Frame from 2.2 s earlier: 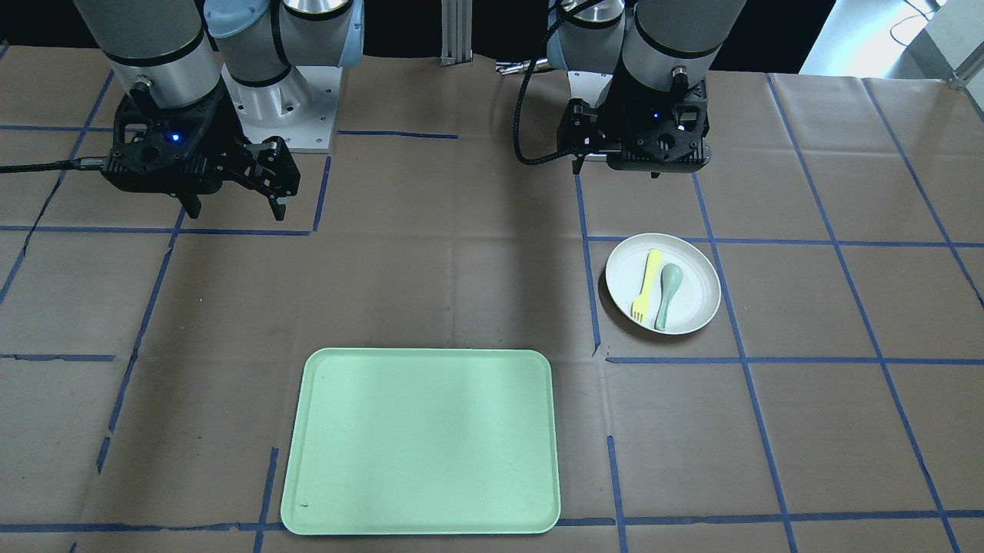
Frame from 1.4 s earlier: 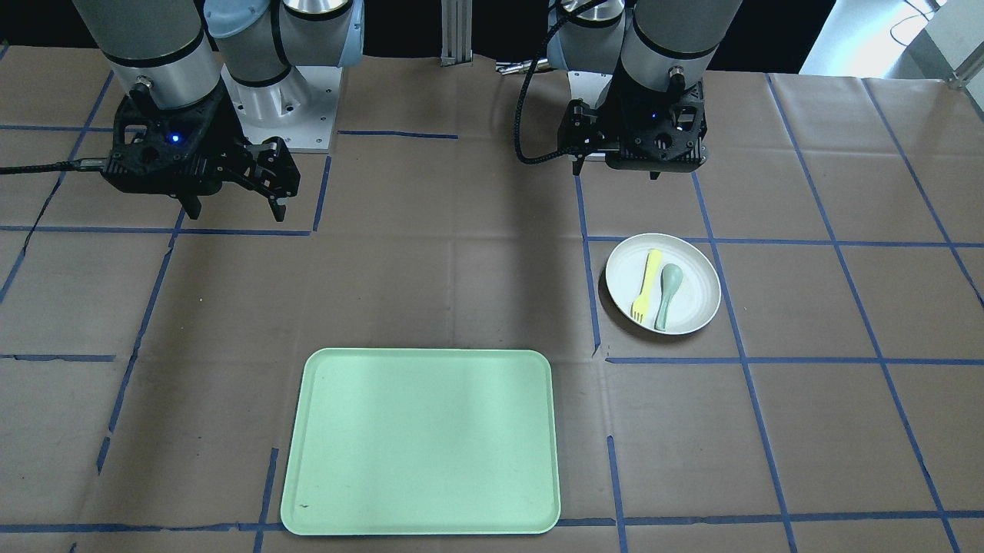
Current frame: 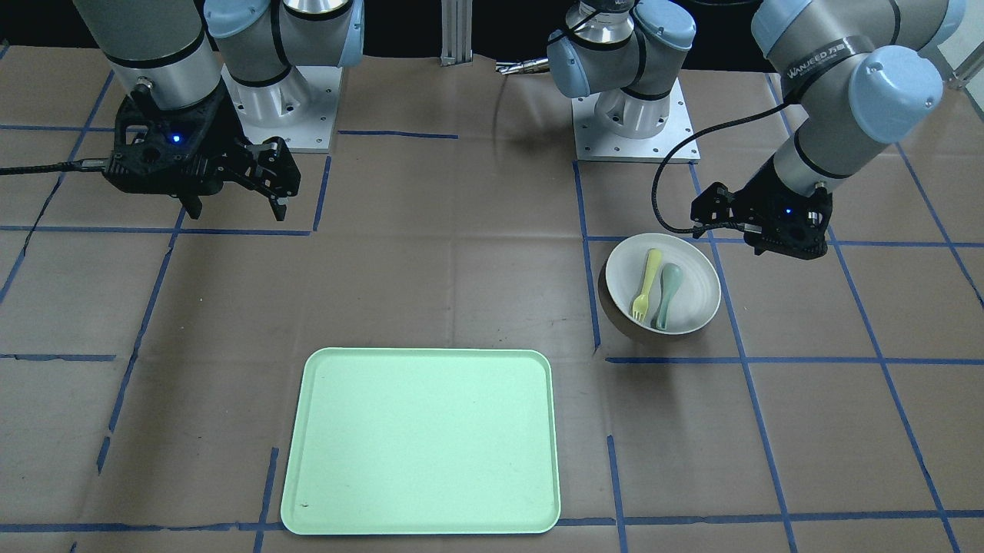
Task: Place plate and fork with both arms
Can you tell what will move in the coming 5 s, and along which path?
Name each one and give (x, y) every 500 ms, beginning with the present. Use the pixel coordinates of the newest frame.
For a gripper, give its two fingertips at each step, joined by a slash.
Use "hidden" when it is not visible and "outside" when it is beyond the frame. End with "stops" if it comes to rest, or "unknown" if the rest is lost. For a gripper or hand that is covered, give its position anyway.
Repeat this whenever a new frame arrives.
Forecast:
white round plate: (663, 284) (663, 284) (663, 284) (663, 284) (661, 285) (643, 299) (624, 313) (605, 328) (537, 379) (485, 417) (464, 429)
yellow plastic fork: (646, 284) (646, 284) (646, 284) (646, 284) (644, 285) (625, 301) (606, 316) (587, 332) (520, 383) (468, 420) (448, 433)
grey-green spoon: (667, 295) (667, 295) (667, 295) (667, 295) (666, 296) (648, 310) (630, 324) (611, 338) (544, 391) (491, 431) (470, 443)
robot's left gripper: (752, 249)/(696, 234) (759, 264)/(711, 252) (748, 283)/(706, 272) (739, 288)/(700, 278) (723, 288)/(702, 283) (712, 287)/(710, 286) (703, 296)/(702, 296) (663, 321)/(661, 321) (611, 369)/(610, 369) (540, 415)/(538, 415) (518, 424)/(516, 423)

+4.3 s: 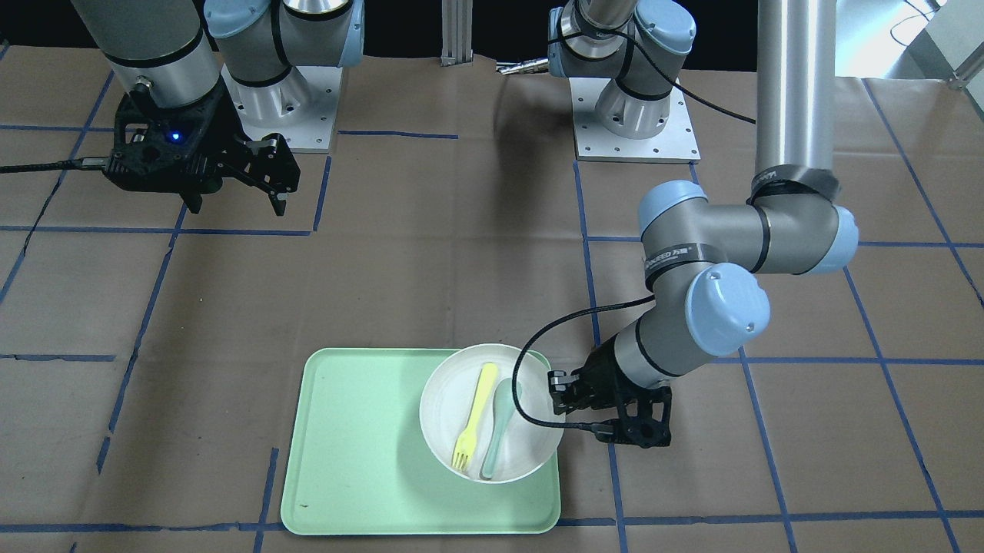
white round plate: (492, 413) (471, 425) (449, 437) (438, 444) (430, 450) stops
yellow plastic fork: (475, 416) (454, 429) (434, 441) (422, 447) (414, 452) stops
grey-green spoon: (498, 427) (477, 439) (456, 452) (445, 458) (438, 462) stops
robot's left gripper: (560, 405)/(559, 405) (521, 422)/(520, 422) (513, 433)/(511, 433) (496, 445)/(492, 444) (523, 417)/(478, 412) (605, 320)/(539, 314) (668, 153)/(596, 149) (672, 123)/(601, 117) (672, 139)/(604, 132) (683, 140)/(614, 135) (683, 139)/(615, 135)
robot's right gripper: (281, 212)/(204, 210) (281, 213)/(204, 211) (280, 214)/(203, 211) (280, 214)/(203, 212) (280, 214)/(203, 212) (274, 214)/(197, 211) (281, 215)/(203, 212) (318, 257)/(237, 259) (408, 350)/(329, 352) (439, 397)/(368, 398) (434, 421)/(370, 421)

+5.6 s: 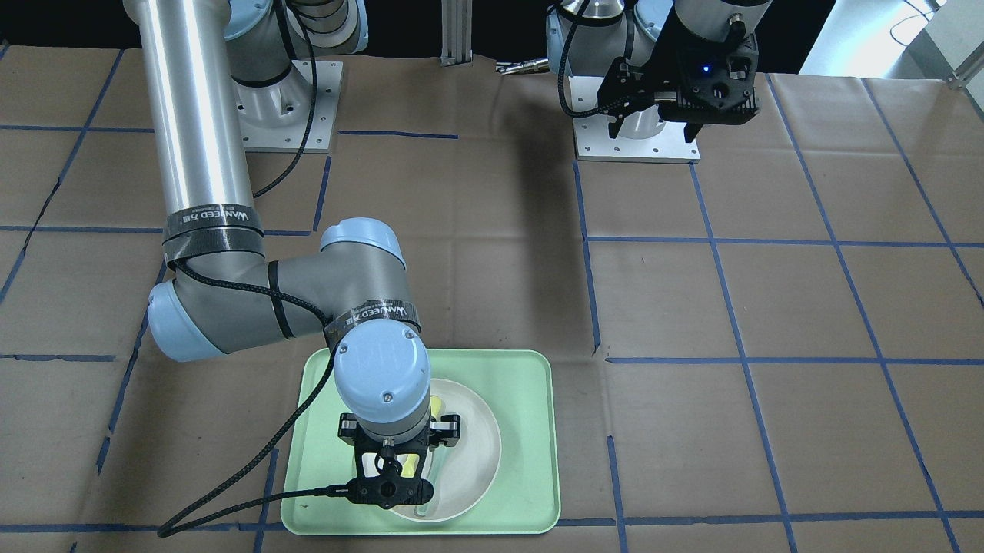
yellow plastic fork: (414, 452) (414, 452) (414, 452) (414, 452) (414, 452) (413, 451) (412, 451) (410, 450) (382, 443) (352, 439) (319, 441)
robot's right gripper: (429, 444)/(384, 443) (423, 450)/(393, 448) (424, 453)/(395, 450) (426, 453)/(397, 450) (427, 455)/(398, 451) (422, 456)/(402, 453) (417, 457)/(407, 456) (414, 459)/(404, 458) (406, 441)/(396, 440) (350, 449)/(339, 448) (312, 445)/(302, 445)

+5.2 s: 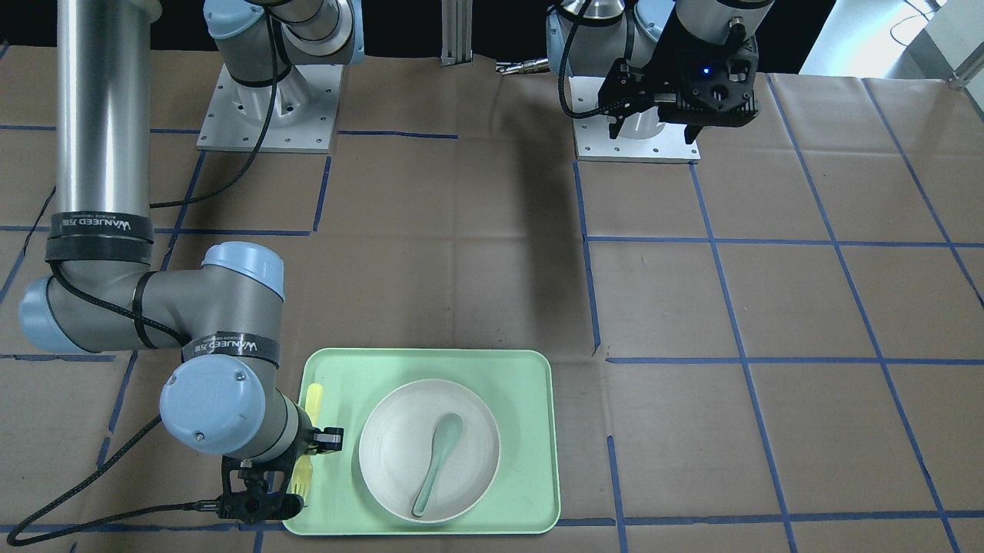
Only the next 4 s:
robot's right gripper: (315, 448)/(305, 448) (321, 451)/(311, 451) (328, 452)/(293, 451) (316, 421)/(245, 422) (251, 290)/(169, 292) (268, 210)/(186, 208) (288, 212)/(209, 209) (285, 214)/(207, 211) (278, 216)/(199, 212)

